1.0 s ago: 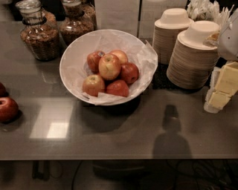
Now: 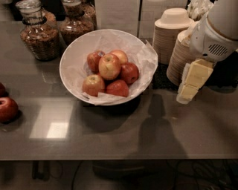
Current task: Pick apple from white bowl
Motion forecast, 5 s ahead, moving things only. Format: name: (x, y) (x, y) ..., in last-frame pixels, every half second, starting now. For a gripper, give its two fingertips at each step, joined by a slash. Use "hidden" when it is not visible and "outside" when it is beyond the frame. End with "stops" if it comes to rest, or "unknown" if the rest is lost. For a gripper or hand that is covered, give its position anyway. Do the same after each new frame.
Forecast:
robot gripper with yellow fingers: (183, 101)/(184, 42) (162, 98)/(167, 40) (153, 99)/(156, 38) (149, 99)/(153, 38) (138, 96)/(144, 40) (126, 91)/(133, 38) (118, 88)/(125, 38) (113, 87)/(119, 39) (108, 88)/(115, 39) (105, 83)/(111, 47) (105, 76)/(109, 54)

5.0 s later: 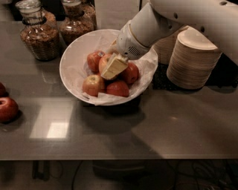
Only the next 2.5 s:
red-yellow apple: (110, 67) (110, 67) (112, 60) (119, 41) (126, 18) (130, 7)
robot gripper with yellow fingers: (105, 76)/(109, 54) (105, 76)/(109, 54) (107, 70)/(111, 47) (114, 52)/(117, 28) (123, 28)/(124, 8) (127, 17)/(129, 0)

